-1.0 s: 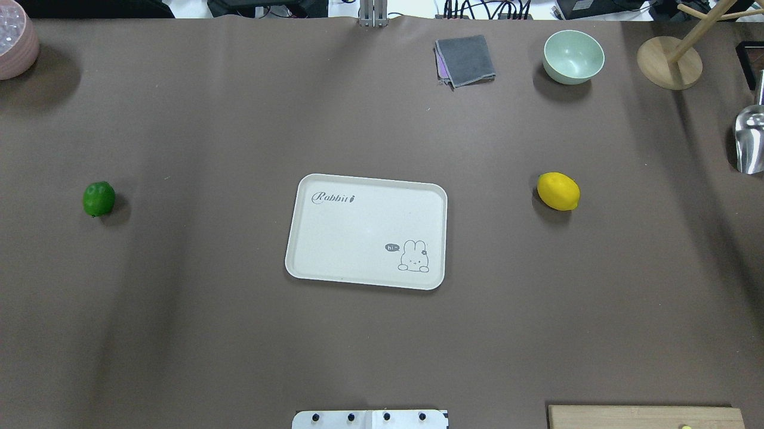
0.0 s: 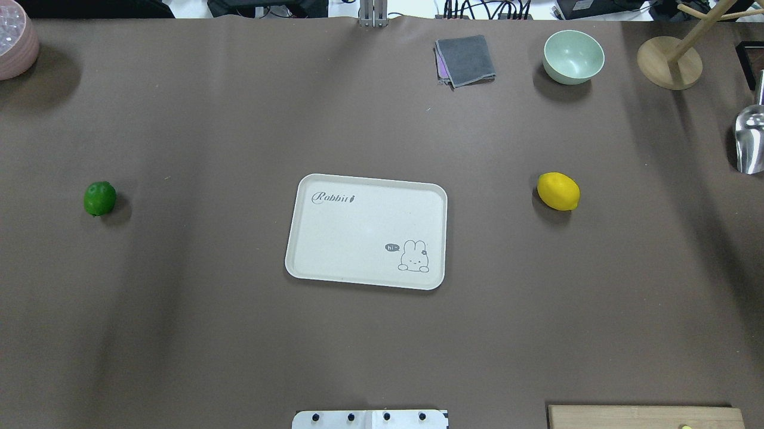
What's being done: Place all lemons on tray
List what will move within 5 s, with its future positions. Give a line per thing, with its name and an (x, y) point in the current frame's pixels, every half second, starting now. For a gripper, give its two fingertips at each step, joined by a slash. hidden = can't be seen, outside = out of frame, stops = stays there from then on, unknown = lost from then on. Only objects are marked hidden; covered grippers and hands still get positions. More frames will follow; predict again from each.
yellow lemon: (559, 192) (559, 192) (559, 192) (559, 192) (559, 192) (559, 192) (557, 191) (550, 186) (512, 171) (453, 185) (418, 215)
robot's left gripper: outside outside outside outside outside (28, 140)/(77, 140) (58, 163)/(103, 164) (75, 184)/(118, 186) (81, 196)/(123, 199) (81, 200)/(120, 203) (93, 201)/(116, 202)
robot's right gripper: (760, 124)/outside (697, 132)/(742, 131) (623, 151)/(668, 149) (559, 164)/(600, 159) (540, 179)/(578, 172) (539, 187)/(575, 179) (537, 193)/(572, 185) (527, 186)/(555, 179) (473, 166)/(500, 157) (422, 189)/(448, 177) (399, 222)/(423, 207)

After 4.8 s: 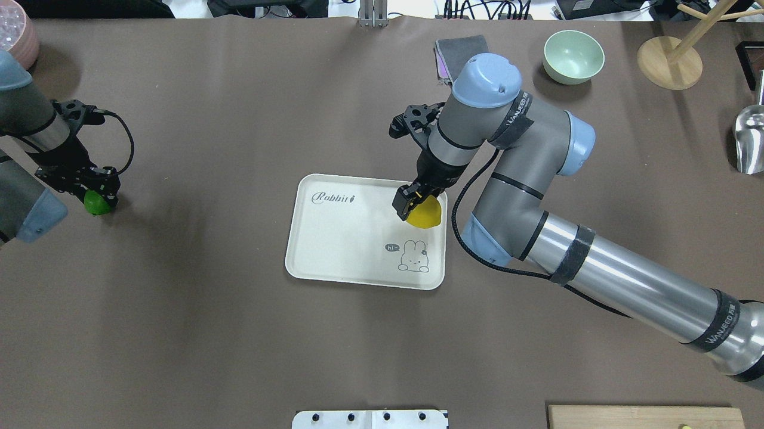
yellow lemon: (423, 210) (410, 225) (398, 240) (386, 245) stops
green lemon: (98, 199) (135, 193) (173, 187) (243, 199) (294, 210) (322, 214) (334, 223) stops
robot's left gripper: (90, 203)/(115, 205) (95, 190)/(119, 189) (161, 181)/(184, 180) (259, 212)/(280, 210) (302, 211)/(324, 210) (316, 219)/(338, 218) (311, 224)/(341, 223) (299, 207)/(338, 204) (246, 157)/(288, 151) (113, 81)/(159, 88) outside/(3, 121)
robot's right gripper: (404, 214)/(428, 199) (397, 229)/(421, 213) (400, 200)/(433, 181) (437, 165)/(471, 150) (509, 169)/(541, 154) (590, 155)/(622, 143) (661, 148)/(697, 140) (721, 139)/(763, 138) (759, 134)/outside outside outside

